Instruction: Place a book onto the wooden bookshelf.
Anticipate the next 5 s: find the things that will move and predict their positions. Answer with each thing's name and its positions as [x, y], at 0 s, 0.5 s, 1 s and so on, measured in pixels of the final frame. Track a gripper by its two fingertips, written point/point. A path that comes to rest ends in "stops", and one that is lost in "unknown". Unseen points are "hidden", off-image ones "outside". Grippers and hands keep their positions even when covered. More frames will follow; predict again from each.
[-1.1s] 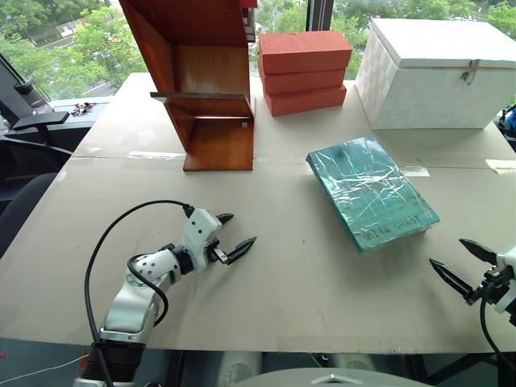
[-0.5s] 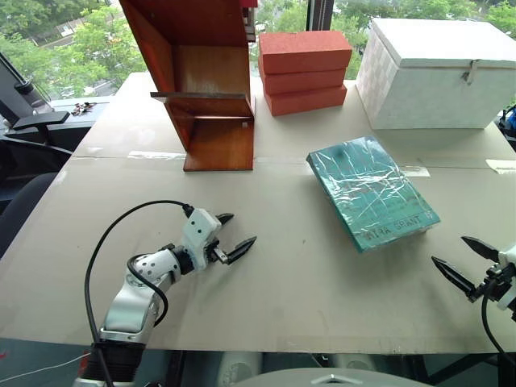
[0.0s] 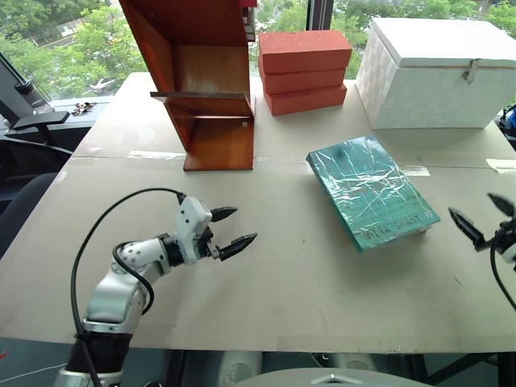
teal plastic-wrapped book: [372, 193] [372, 193] [363, 195] [352, 198] [352, 198] [351, 188] [431, 78] [320, 79] [224, 73] [218, 79] [212, 85]
left gripper: [238, 209]/[257, 234] [245, 178]/[253, 216] [254, 182]/[265, 213] [266, 190]/[282, 212] [324, 223]/[334, 218] [322, 211]/[327, 206] [351, 122]/[343, 114] [271, 92]/[269, 82] [194, 81]/[193, 69] [205, 122]/[218, 128] [216, 162]/[243, 186]
right gripper: [488, 193]/[448, 208] [433, 175]/[430, 178] [422, 182]/[417, 188] [419, 188]/[413, 195] [456, 202]/[435, 234] [460, 200]/[437, 232] [490, 139]/[471, 166] [467, 110]/[459, 134] [440, 94]/[443, 114] [449, 147]/[439, 169] [458, 201]/[435, 224]

